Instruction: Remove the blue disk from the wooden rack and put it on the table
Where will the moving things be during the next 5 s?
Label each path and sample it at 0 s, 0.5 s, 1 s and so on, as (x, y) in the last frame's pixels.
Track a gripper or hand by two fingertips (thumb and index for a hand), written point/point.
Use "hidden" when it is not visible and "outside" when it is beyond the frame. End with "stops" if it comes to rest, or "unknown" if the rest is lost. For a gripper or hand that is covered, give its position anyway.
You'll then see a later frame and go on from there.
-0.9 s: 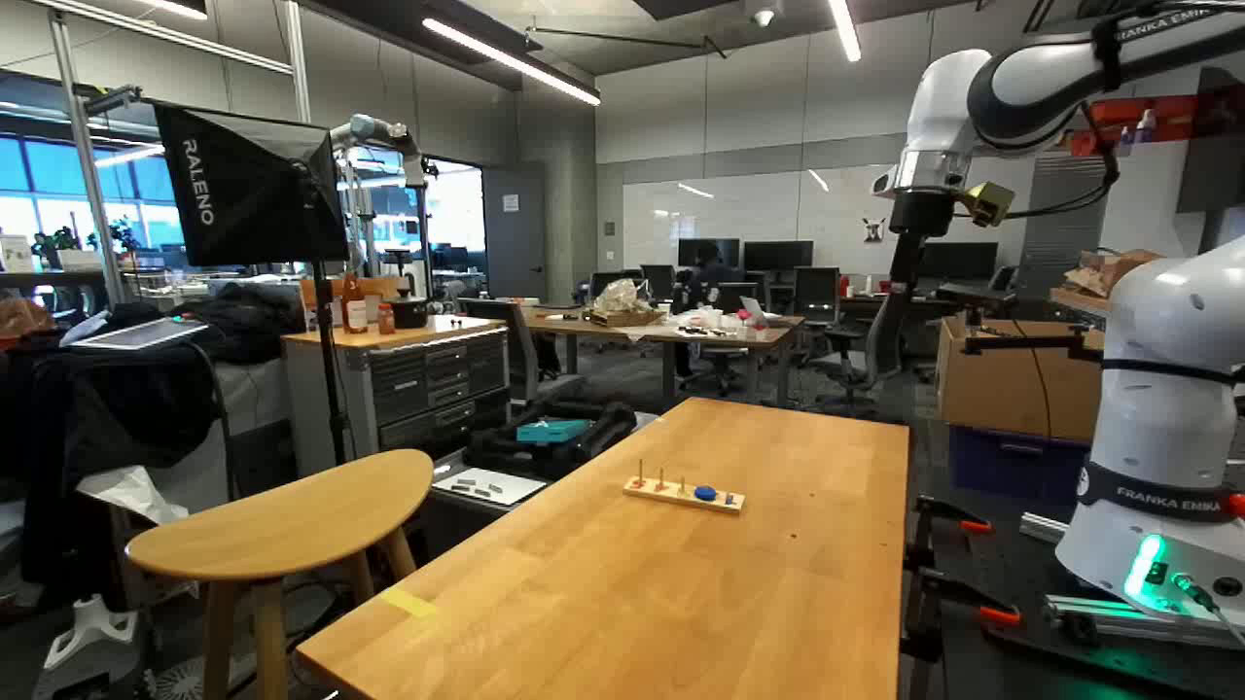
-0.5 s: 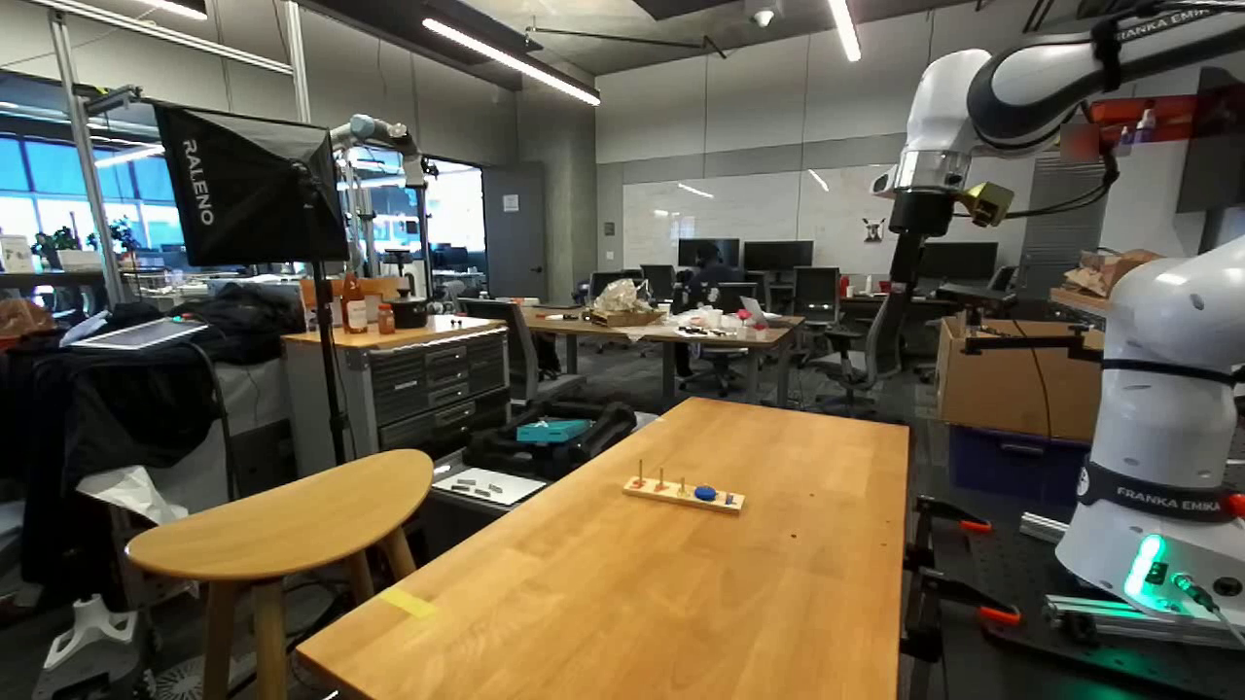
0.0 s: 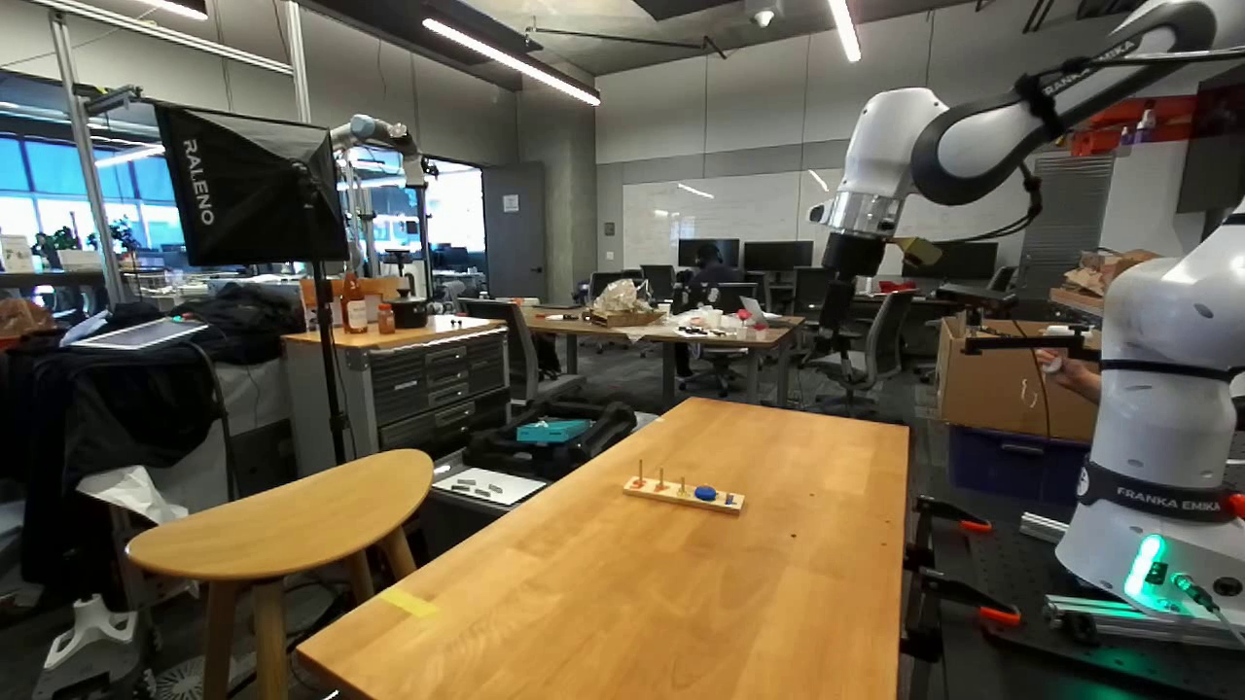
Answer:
blue disk: (704, 494) (704, 494) (704, 494) (704, 494) (704, 494) (695, 488) (685, 480) (694, 447) (720, 475) stops
black robot gripper: (817, 348)/(835, 338) (762, 402)/(782, 388) (708, 456)/(729, 437) (696, 480)/(716, 463) (691, 501)/(709, 485) (685, 495)/(700, 483) (679, 486)/(691, 476) (688, 450)/(700, 442) (706, 471)/(721, 460) (680, 437)/(705, 418) (685, 373)/(708, 360)
human hand: (1047, 356)/(1039, 364) (1018, 367)/(1009, 375) (990, 378)/(979, 387) (989, 385)/(976, 394) (992, 392)/(978, 400) (1004, 377)/(991, 385) (1017, 358)/(1006, 367) (1023, 407)/(1006, 417) (1026, 379)/(1011, 389) (1070, 309)/(1056, 317) outside

